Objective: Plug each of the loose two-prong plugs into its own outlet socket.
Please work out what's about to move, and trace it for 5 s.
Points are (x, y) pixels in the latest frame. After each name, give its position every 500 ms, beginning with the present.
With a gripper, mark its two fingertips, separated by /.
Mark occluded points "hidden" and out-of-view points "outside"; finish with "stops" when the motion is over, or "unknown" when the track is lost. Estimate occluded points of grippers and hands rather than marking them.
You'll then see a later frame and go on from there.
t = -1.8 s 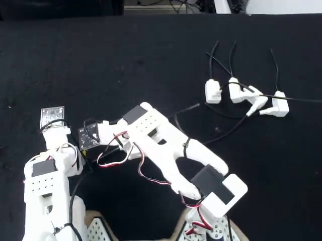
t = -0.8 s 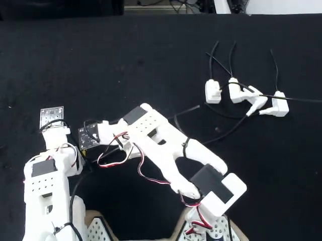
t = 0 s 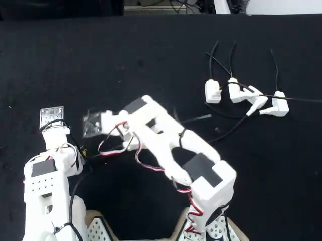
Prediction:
white angled plug with black cords: (143, 136) (176, 114) (202, 111) (199, 98) (196, 96) (197, 92) (196, 90) (195, 90) (187, 93) (177, 96) (176, 97)
right gripper: (139, 142)/(144, 131) (171, 119)/(180, 110) (197, 113)/(208, 107) (193, 98)/(205, 94) (191, 95)/(203, 92) (191, 91)/(203, 90) (190, 89)/(203, 88) (189, 89)/(202, 87) (188, 86)/(203, 85) (188, 83)/(204, 82) (190, 89)/(206, 89)

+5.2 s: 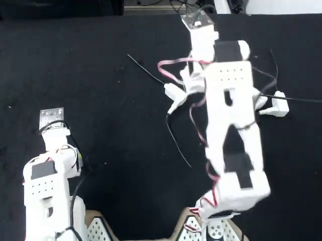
left gripper: (80, 155)/(65, 155) (77, 150)/(70, 152) (81, 152)/(75, 153) (86, 156)/(80, 157) (88, 159)/(82, 160) stops
right gripper: (191, 93)/(207, 92) (192, 126)/(207, 123) (198, 143)/(213, 141) (200, 159)/(212, 157) (205, 165)/(212, 164) stops

